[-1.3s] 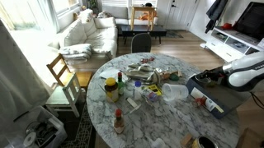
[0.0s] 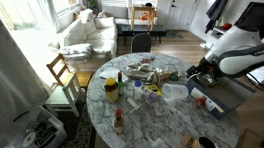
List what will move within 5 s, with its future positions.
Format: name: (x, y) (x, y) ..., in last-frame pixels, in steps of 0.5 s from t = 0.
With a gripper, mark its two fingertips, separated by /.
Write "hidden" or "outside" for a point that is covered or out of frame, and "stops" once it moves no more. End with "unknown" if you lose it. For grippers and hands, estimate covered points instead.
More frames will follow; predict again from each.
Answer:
clear plastic tub: (175, 92) (175, 92) (175, 92) (175, 92) (175, 92) (175, 91) (176, 89) (178, 82) (183, 77) (189, 70) (212, 69)
gripper: (199, 77)/(188, 78) (189, 77)/(178, 81) (185, 79)/(174, 83) (181, 84)/(169, 90) (180, 87)/(168, 93) (178, 86)/(168, 90) (181, 83)/(178, 85) (188, 80)/(187, 80) (191, 75)/(190, 75) (195, 65)/(194, 65) (226, 65)/(224, 66)

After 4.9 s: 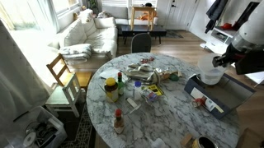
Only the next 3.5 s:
clear plastic tub: (212, 69) (217, 70) (229, 77) (227, 83) (222, 88) (221, 93) (226, 96) (226, 96)
gripper: (222, 65)/(221, 65) (229, 66)/(228, 67) (242, 75)/(240, 75) (238, 82)/(237, 82) (232, 89)/(231, 89) (231, 96)/(226, 94) (239, 92)/(223, 86) (252, 77)/(231, 70)

